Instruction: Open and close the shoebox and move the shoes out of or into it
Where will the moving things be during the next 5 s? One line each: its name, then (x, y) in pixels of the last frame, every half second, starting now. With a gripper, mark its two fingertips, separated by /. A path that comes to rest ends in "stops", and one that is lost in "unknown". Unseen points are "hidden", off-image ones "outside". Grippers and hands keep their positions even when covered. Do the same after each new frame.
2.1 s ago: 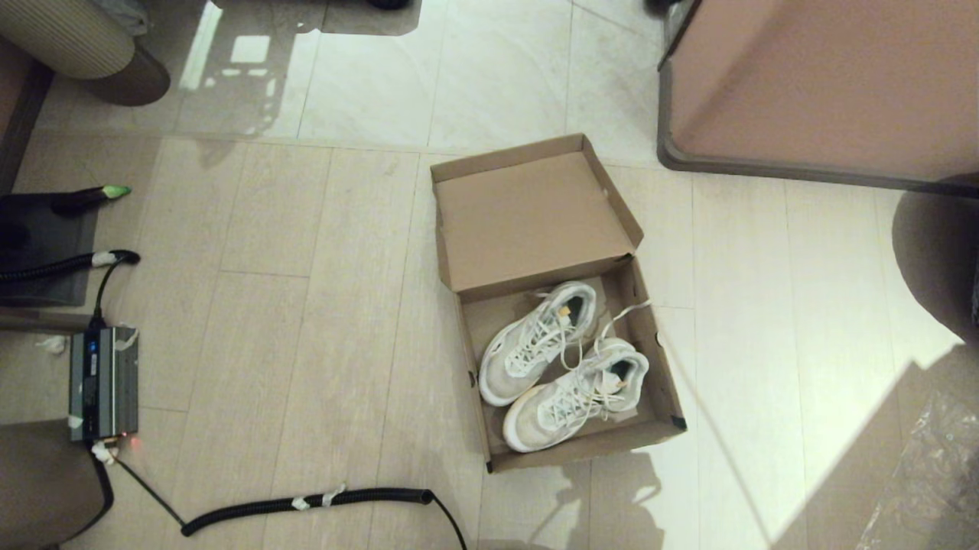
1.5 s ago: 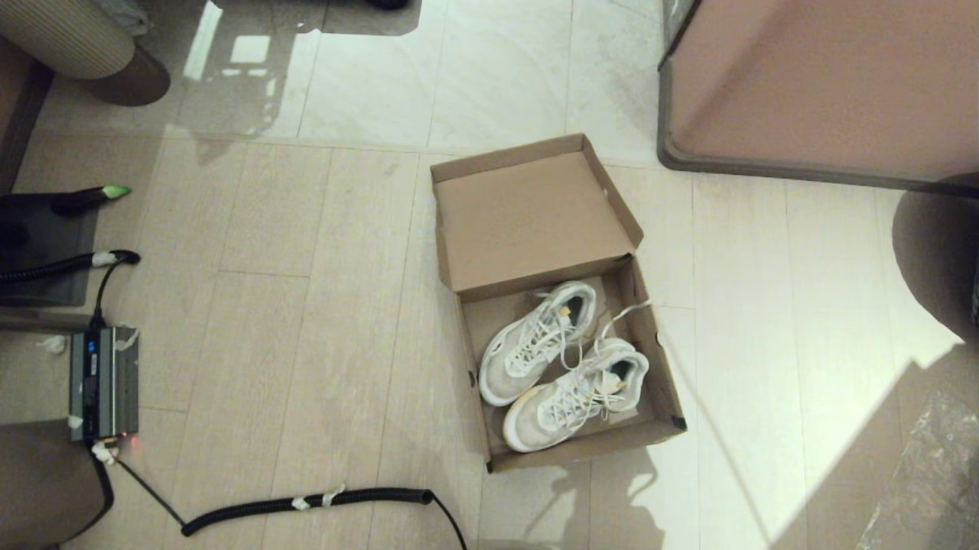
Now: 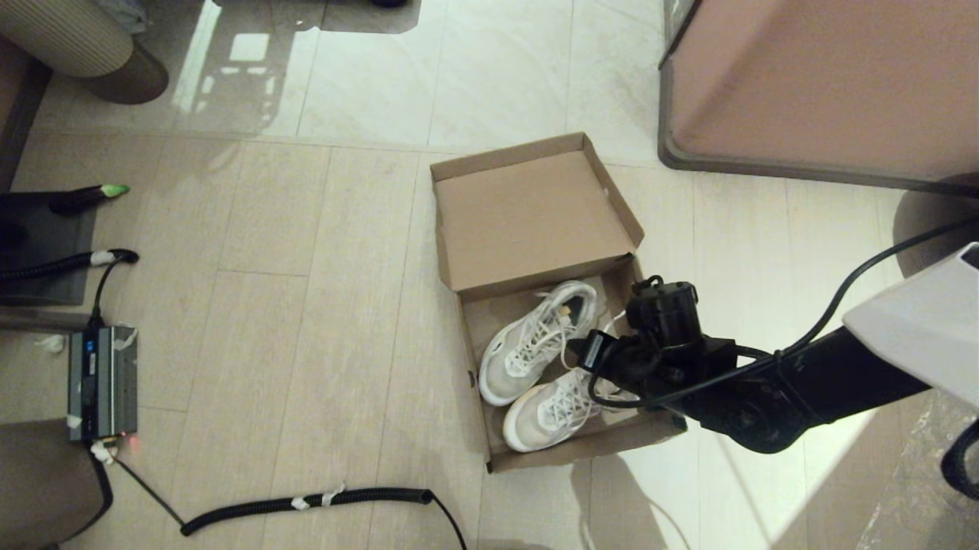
brown cardboard shoebox: (554, 302) (554, 302) (554, 302) (554, 302) (554, 302) (555, 304) (559, 313) (564, 321) stops
white sneaker: (537, 342) (537, 342) (537, 342) (537, 342) (537, 342) (540, 343) (549, 352) (559, 362) (593, 335) (651, 276) (725, 220)
white sneaker: (577, 397) (577, 397) (577, 397) (576, 397) (574, 396) (573, 396) (585, 405) (597, 414) (631, 393) (684, 344) (751, 296)
robot's right gripper: (570, 342)/(602, 357) (578, 334)/(625, 357) (580, 322)/(624, 360) (575, 319)/(613, 364) (578, 316)/(614, 360) (577, 308)/(610, 351) (593, 340)/(609, 358) (608, 362)/(620, 373) (611, 360)/(624, 371) (641, 287)/(652, 302) (790, 225)/(798, 242)

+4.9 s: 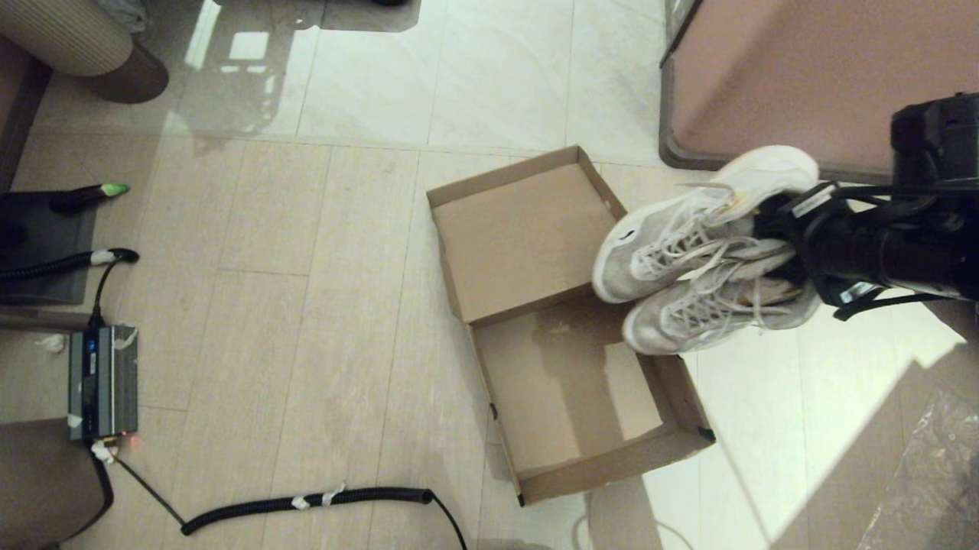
white sneaker: (701, 225) (796, 226) (822, 251) (799, 264) stops
white sneaker: (730, 301) (808, 297) (825, 311) (798, 317) stops
robot's right gripper: (765, 229)/(773, 245) (924, 227)/(926, 245) (894, 262)/(895, 277) (852, 268)/(854, 297) (835, 280)/(848, 329) (780, 298)/(819, 345) (749, 317)/(756, 322) (710, 336)/(712, 337) (699, 395)/(701, 396) (700, 411)/(703, 412) (728, 364)/(730, 364)

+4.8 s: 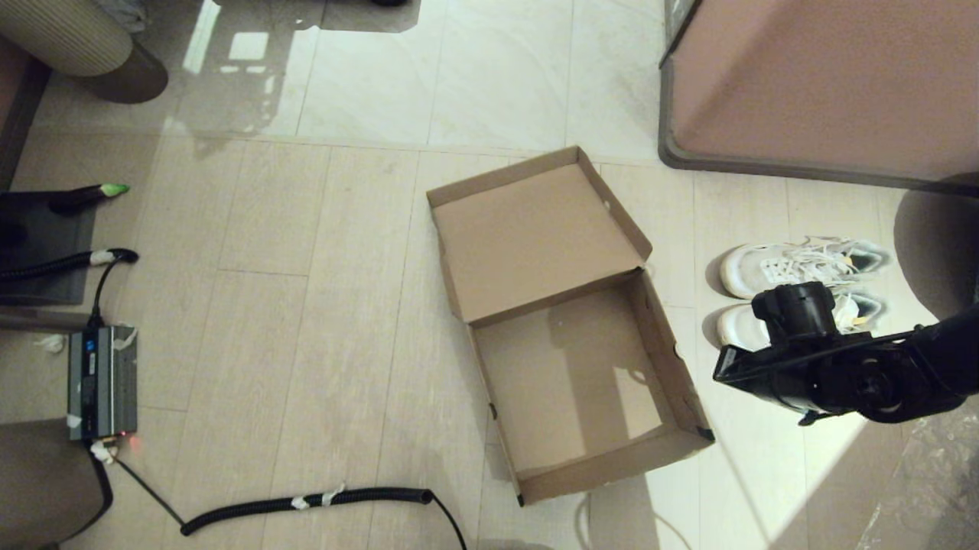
brown cardboard shoebox: (566, 325) (566, 326) (561, 332) (561, 332) (561, 332) (561, 332) (553, 337) stops
robot's right gripper: (731, 372)/(734, 372) (700, 370)/(702, 371) (699, 434)/(701, 435) (674, 466)/(676, 466) (716, 405)/(718, 406) (697, 395)/(698, 396) (669, 446)/(671, 446) (672, 477)/(674, 477) (739, 359)/(741, 359) (826, 213)/(827, 214) (898, 255)/(908, 284)

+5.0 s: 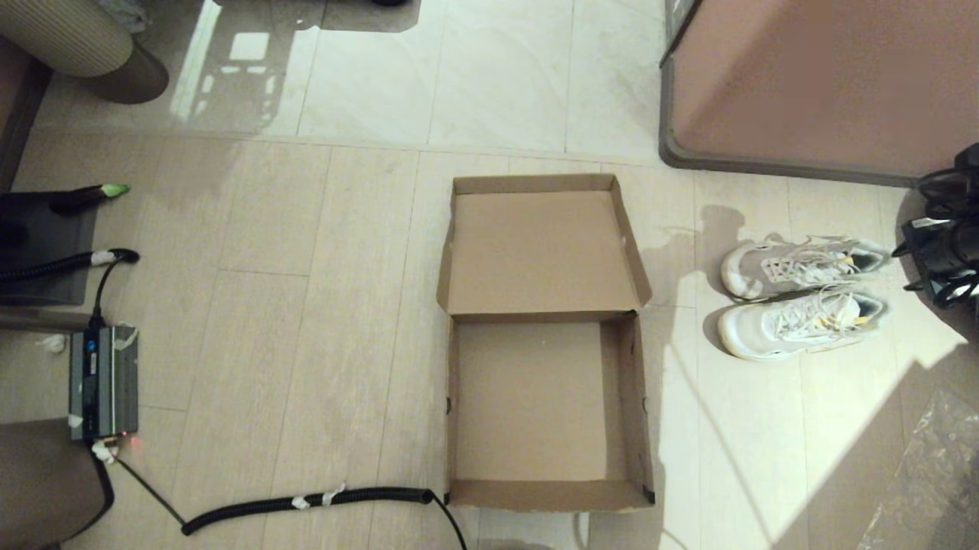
white sneaker: (803, 267) (803, 267) (803, 267) (803, 266) (805, 268) (804, 280) (789, 268) (767, 243) (698, 256) (590, 311) (560, 368)
white sneaker: (800, 324) (800, 324) (800, 324) (801, 324) (803, 325) (798, 333) (787, 327) (775, 313) (715, 338) (616, 403) (587, 453)
robot's right gripper: (898, 255)/(908, 284) (897, 258)/(909, 307) (868, 254)/(877, 308) (847, 249)/(852, 301) (837, 261)/(845, 300) (838, 286)/(842, 300) (851, 285)/(856, 298) (842, 245)/(847, 260) (731, 241)/(738, 257) (630, 292)/(638, 310) (607, 363)/(616, 378)

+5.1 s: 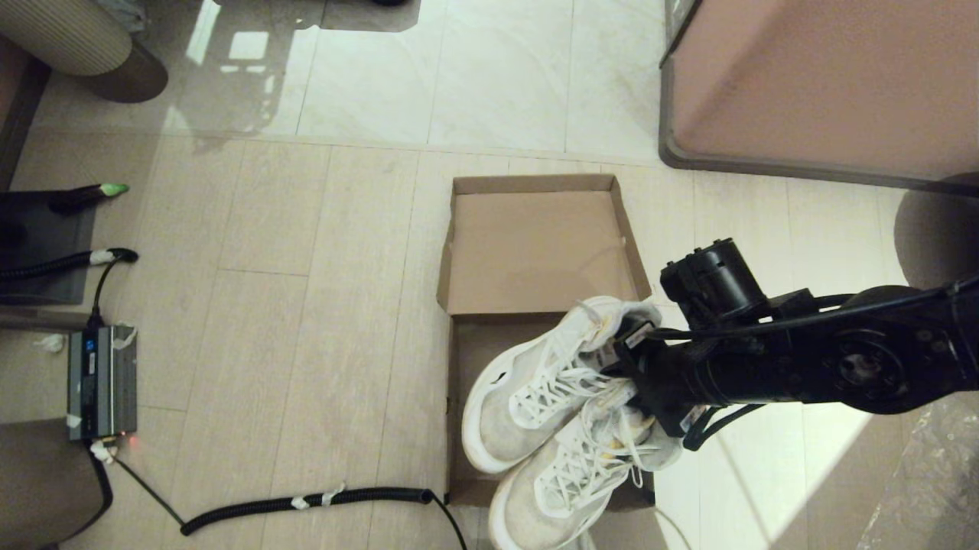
white sneaker: (557, 383) (540, 384) (536, 368) (537, 364) stops
white sneaker: (584, 466) (562, 456) (549, 441) (550, 436) (555, 429) stops
robot's right gripper: (601, 372)/(610, 387) (580, 381)/(588, 393) (575, 368)/(581, 380) (574, 364)/(582, 382) (572, 351)/(592, 398) (598, 359)/(645, 413) (638, 359)/(707, 394) (653, 304)/(713, 340) (640, 281)/(692, 313) (642, 277)/(693, 308) (669, 270)/(725, 306)

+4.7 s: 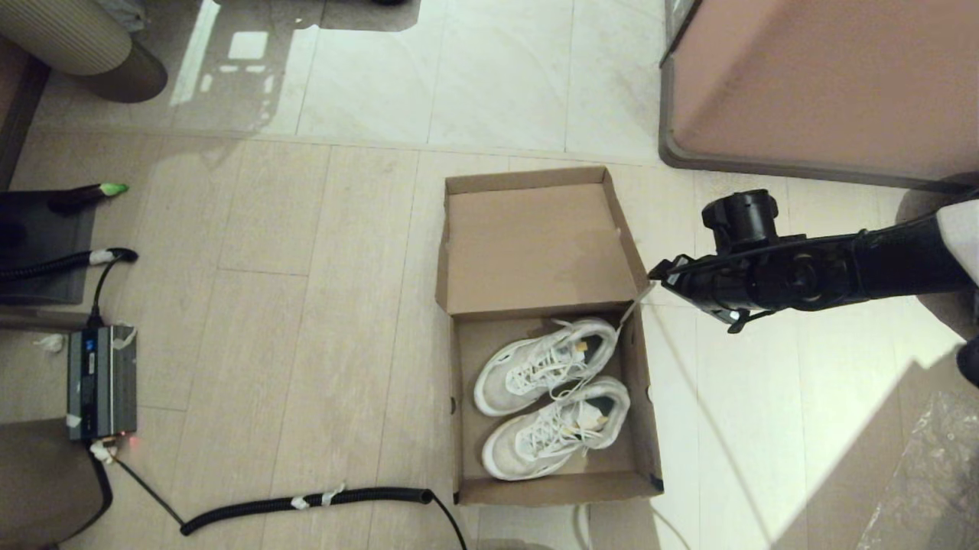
robot's right gripper: (651, 272)/(704, 305) (685, 273)/(740, 310) (676, 265)/(722, 307) (671, 263)/(711, 309) (658, 264)/(695, 309) (654, 254)/(686, 301) (650, 271)/(685, 317) (644, 284)/(681, 333) (657, 304)/(702, 356) (657, 286)/(690, 337) (649, 272)/(672, 323)

